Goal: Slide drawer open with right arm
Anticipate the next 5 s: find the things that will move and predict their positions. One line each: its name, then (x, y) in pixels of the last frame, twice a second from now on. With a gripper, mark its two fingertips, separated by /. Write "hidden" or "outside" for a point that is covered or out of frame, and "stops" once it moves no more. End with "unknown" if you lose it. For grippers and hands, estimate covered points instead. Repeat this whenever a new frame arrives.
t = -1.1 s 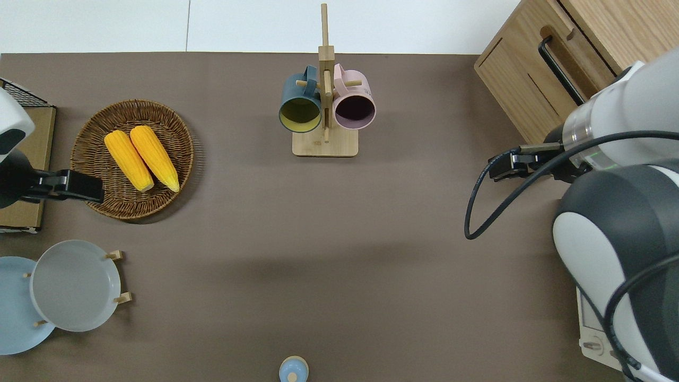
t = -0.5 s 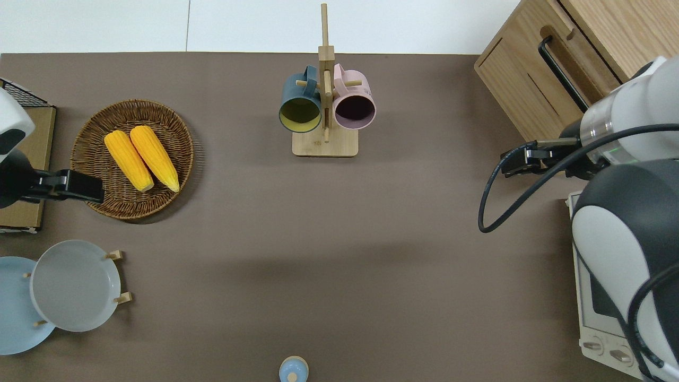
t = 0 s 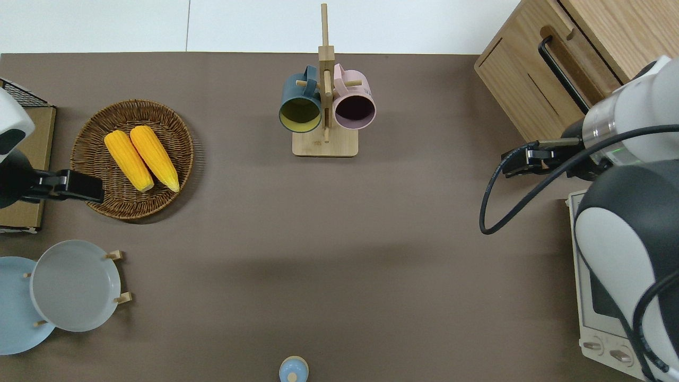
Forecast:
right gripper: (506, 158)/(506, 171) (507, 159)/(507, 172) (548, 151)/(545, 162) (599, 140)/(593, 149) (582, 124)/(575, 131) (564, 103)/(558, 109) (573, 90)/(568, 96) (584, 81)/(578, 88) (593, 75)/(585, 82) (590, 79)/(583, 85) (587, 83)/(581, 88)

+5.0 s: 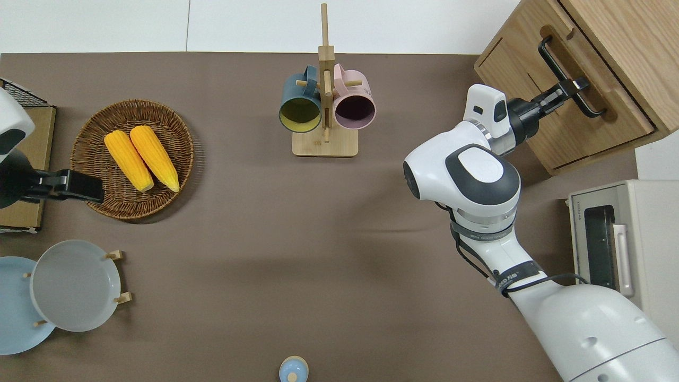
wooden drawer with black handle: (643, 41) (634, 46) (602, 64) (564, 87) (552, 95) (540, 103) (533, 108) stops
right gripper: (587, 83)/(581, 88) (577, 87)/(572, 94) (542, 107)/(538, 113) (499, 132)/(495, 138) (486, 138)/(482, 143) (473, 143)/(470, 149) (464, 149)/(460, 155) (449, 167)/(444, 174) (431, 188)/(425, 196) (455, 190)/(448, 197) (493, 175)/(488, 184)

